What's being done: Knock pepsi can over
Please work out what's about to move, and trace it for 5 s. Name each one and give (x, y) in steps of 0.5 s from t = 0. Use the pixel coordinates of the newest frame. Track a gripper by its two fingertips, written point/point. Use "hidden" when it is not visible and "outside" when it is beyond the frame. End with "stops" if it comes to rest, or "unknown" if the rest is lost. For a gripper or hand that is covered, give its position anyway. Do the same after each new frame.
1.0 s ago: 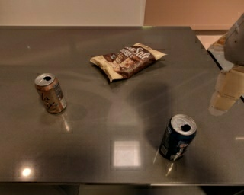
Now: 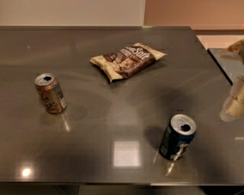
blue Pepsi can: (177, 137) (177, 137) (177, 137) (177, 137) (177, 137) (178, 136) (178, 134) (181, 128) (191, 115) (196, 109) (199, 108)
robot gripper: (217, 55)/(225, 118) (212, 66)/(223, 132) (208, 77)/(221, 146) (197, 88)/(209, 160) (186, 99)/(196, 174) (178, 104)/(185, 164) (171, 110)/(175, 153) (169, 109)/(170, 141) (178, 95)/(179, 124) (182, 91)/(183, 119) (186, 91)/(187, 119)

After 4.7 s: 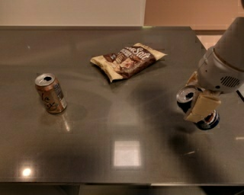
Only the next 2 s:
blue Pepsi can: (198, 108) (200, 108) (196, 107) (188, 105) (181, 103)
robot gripper: (184, 91)/(185, 118) (187, 91)/(188, 119) (187, 89)/(190, 123) (187, 85)/(191, 127) (187, 81)/(193, 132)

